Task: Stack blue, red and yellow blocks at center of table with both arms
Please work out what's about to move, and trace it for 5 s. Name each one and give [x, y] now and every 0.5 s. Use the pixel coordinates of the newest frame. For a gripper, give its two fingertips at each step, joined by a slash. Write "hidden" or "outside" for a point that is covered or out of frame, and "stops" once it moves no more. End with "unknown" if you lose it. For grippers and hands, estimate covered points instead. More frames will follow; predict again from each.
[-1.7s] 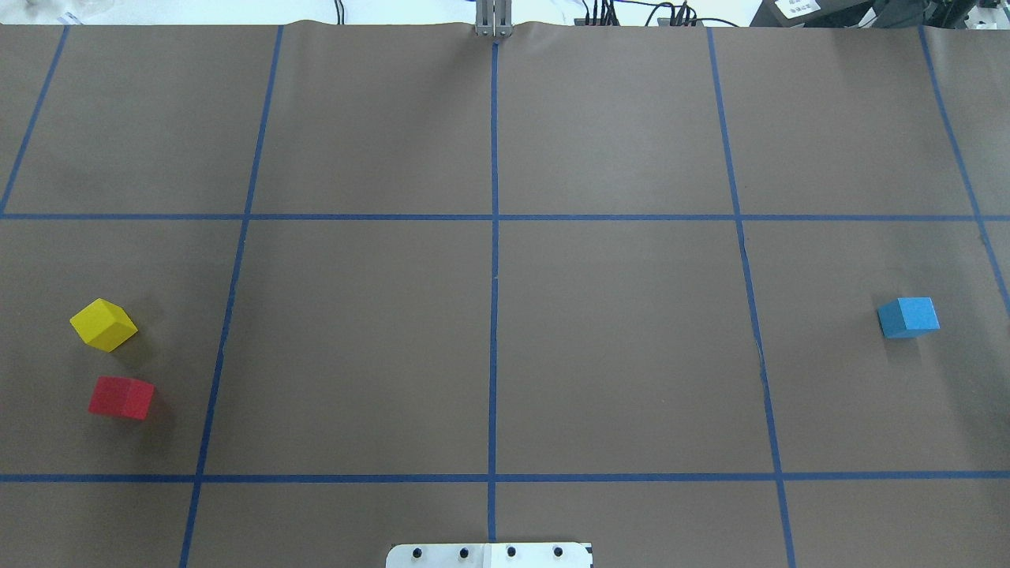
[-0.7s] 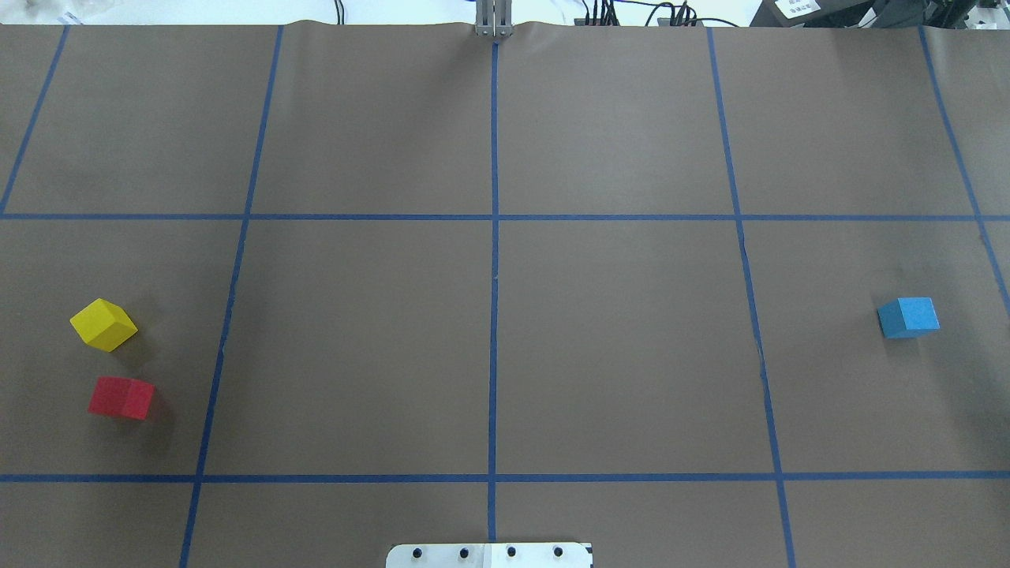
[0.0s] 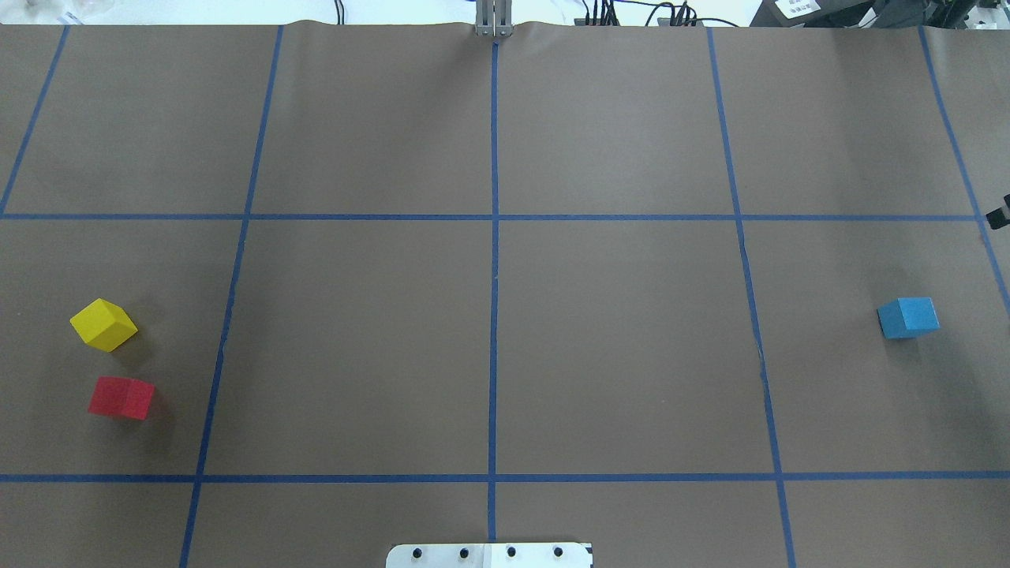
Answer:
blue block: [907, 317] [907, 317] [907, 317] [907, 317] [909, 318] [914, 319] [899, 301] [771, 242] [587, 242] [522, 259] [504, 276]
robot's right gripper: [993, 225]/outside [947, 266]/[1001, 258] [919, 287]/[971, 282] [902, 302]/[954, 296] [894, 315]/[947, 309] [895, 320]/[939, 316] [881, 306]/[912, 303] [758, 239]/[792, 235] [550, 242]/[586, 241] [492, 269]/[526, 269] [485, 280]/[518, 281]

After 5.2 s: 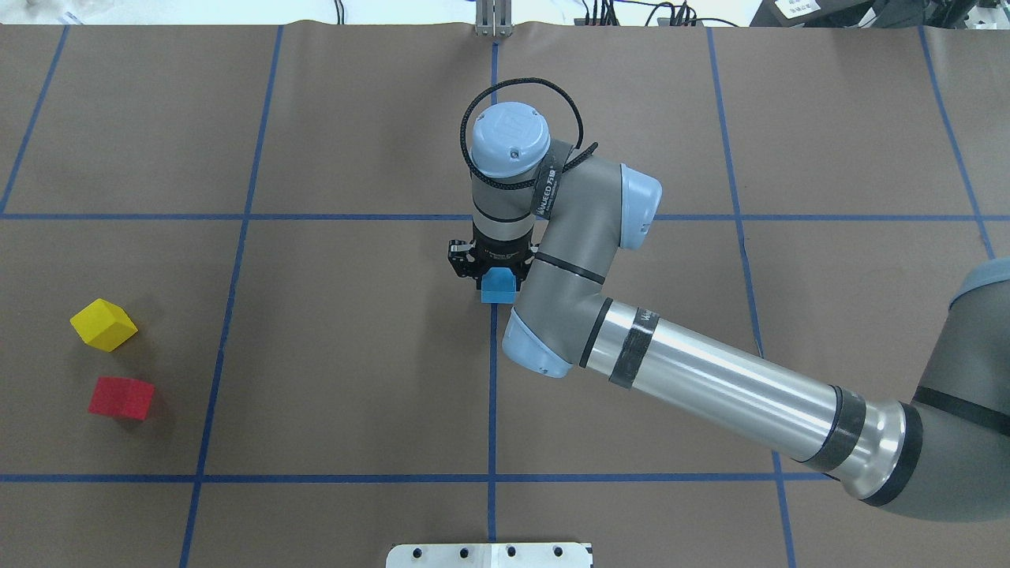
robot's left gripper: outside outside outside outside outside/[20, 288] [30, 354]/[98, 351] [82, 382]/[146, 380] [87, 382]/[149, 387] [82, 384]/[142, 391] [98, 387]/[150, 393] [97, 391]/[132, 394]
robot's right gripper: [484, 283]/[517, 284] [473, 282]/[515, 284] [460, 256]/[519, 260] [567, 189]/[632, 192] [689, 158]/[752, 154] [726, 161]/[788, 156] [731, 165]/[794, 160] stops

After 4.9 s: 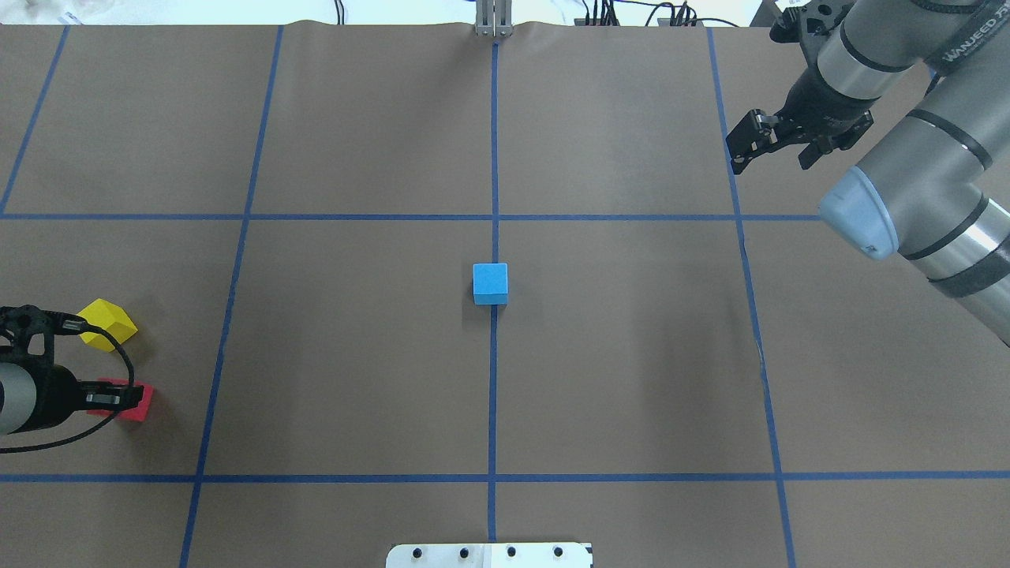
red block: [122, 399] [111, 386] [233, 332] [363, 276] [467, 236] [483, 244] [494, 260] [497, 266] [493, 264] stops
robot's left gripper: [100, 390]/[135, 394] [91, 376]/[130, 376] [221, 288]/[264, 287] [381, 238]/[425, 238] [450, 226]/[490, 227] [472, 244]/[508, 244] [483, 258]/[519, 257] [481, 254]/[516, 254] [474, 255]/[509, 254] stops
robot's right gripper: [736, 169]/[799, 164] [735, 168]/[798, 163] [753, 156]/[816, 151] [861, 145]/[923, 135] [986, 160]/outside outside stops

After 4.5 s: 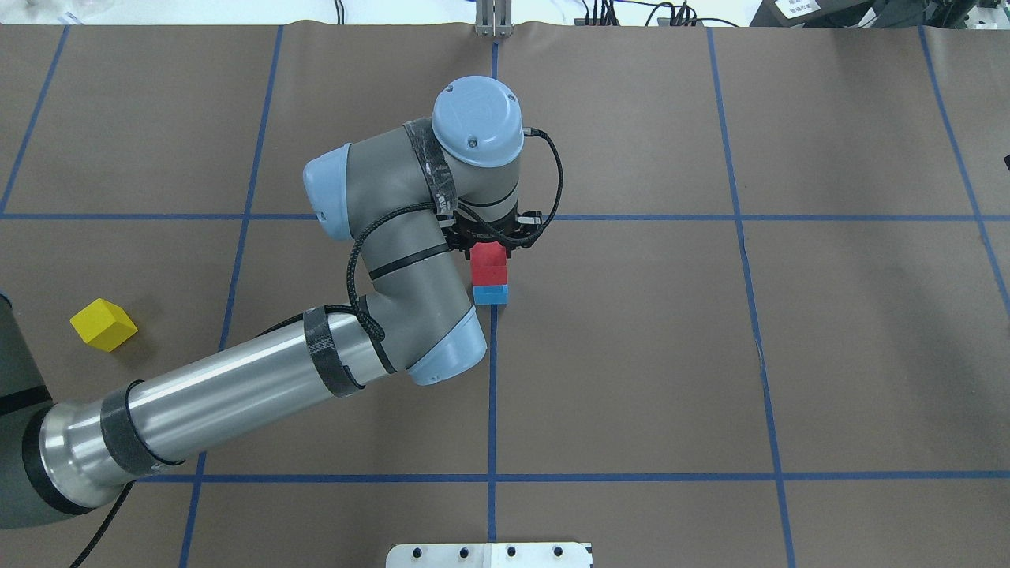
robot's left gripper: [472, 254]/[507, 253] [472, 254]/[507, 253] [466, 258]/[501, 257] [468, 260]/[503, 259] [470, 262]/[506, 261] [461, 261]/[514, 259] [438, 240]/[505, 243] [202, 221]/[271, 241] [66, 255]/[127, 283] [69, 277]/[115, 313] [79, 287]/[120, 322]

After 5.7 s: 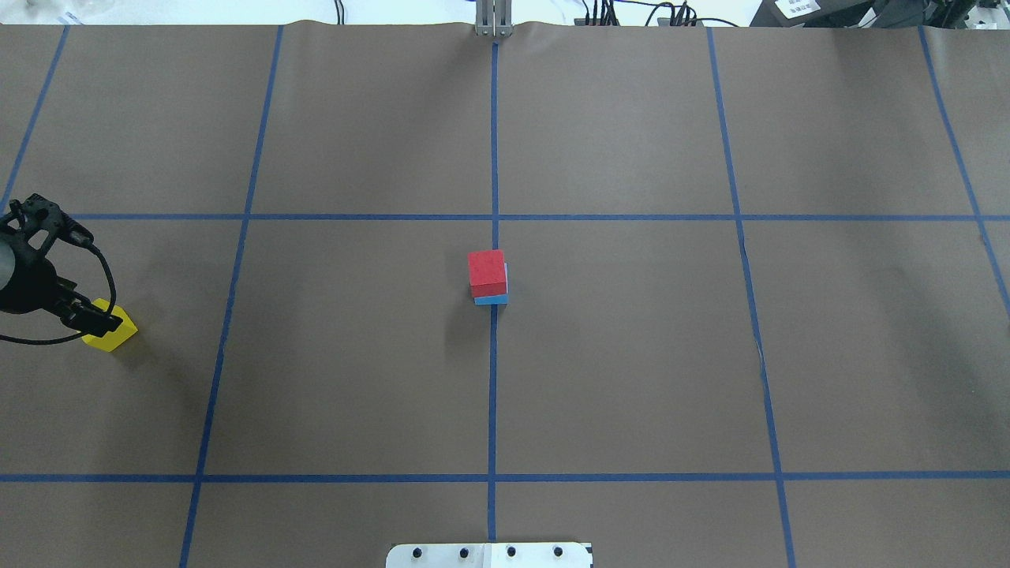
yellow block: [104, 325] [104, 325] [104, 325] [108, 321] [112, 317] [183, 251] [356, 230] [485, 236] [494, 247] stops
robot's left gripper: [75, 292]/[118, 325] [74, 297]/[116, 330] [81, 304]/[121, 337] [99, 318]/[123, 338] [103, 318]/[126, 336] [166, 234]/[203, 248] [361, 221]/[404, 223] [471, 237]/[511, 232] [476, 249]/[514, 244] [473, 251]/[511, 246] [468, 246]/[505, 243]

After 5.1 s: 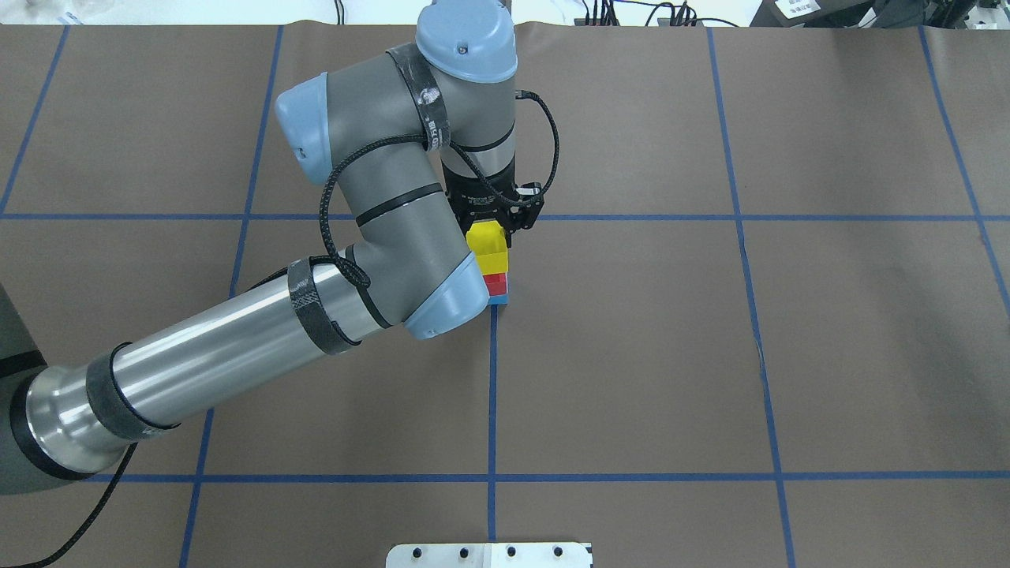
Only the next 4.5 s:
robot's left gripper: [468, 246]/[505, 242] [468, 248]/[505, 244] [467, 253]/[504, 250] [464, 256]/[501, 253] [466, 256]/[502, 253] [468, 257]/[505, 254] [465, 259]/[511, 255] [453, 239]/[521, 232] [279, 229]/[348, 228] outside/[42, 204]

